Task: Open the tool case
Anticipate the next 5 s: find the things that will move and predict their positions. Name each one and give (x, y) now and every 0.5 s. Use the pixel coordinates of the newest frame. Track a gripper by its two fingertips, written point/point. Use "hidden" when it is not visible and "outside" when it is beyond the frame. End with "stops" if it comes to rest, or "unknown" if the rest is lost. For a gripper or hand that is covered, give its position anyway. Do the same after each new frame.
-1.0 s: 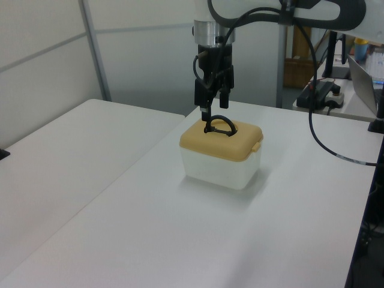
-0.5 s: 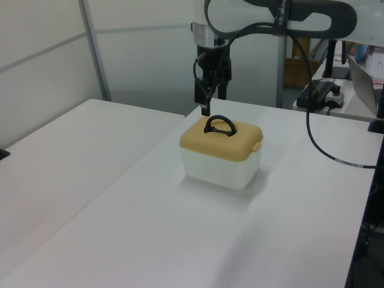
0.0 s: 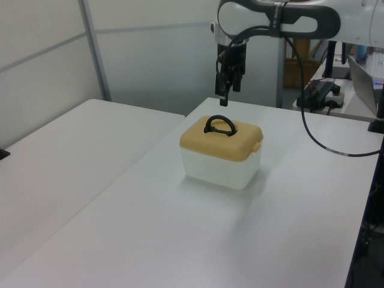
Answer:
tan case lid with black handle: (221, 139) (221, 139) (221, 139) (221, 139) (222, 137) (217, 128) (186, 155) (178, 199) (170, 227) (169, 238) (170, 238)
gripper: (236, 92)/(224, 105) (230, 108)/(218, 121) (230, 115)/(218, 128) (225, 123)/(220, 128) (224, 125)/(223, 126) (220, 116)/(219, 117) (191, 135)/(190, 137) (176, 183)/(175, 185) (170, 212)/(169, 214) (169, 223)/(168, 225) (170, 215)/(166, 223)

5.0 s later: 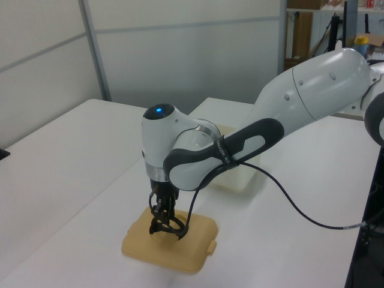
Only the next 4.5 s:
gripper: (170, 215)/(166, 223) (182, 172)/(169, 189) (206, 127)/(191, 146) (226, 101)/(210, 119) (235, 95)/(218, 109) (236, 107)/(219, 120) stops

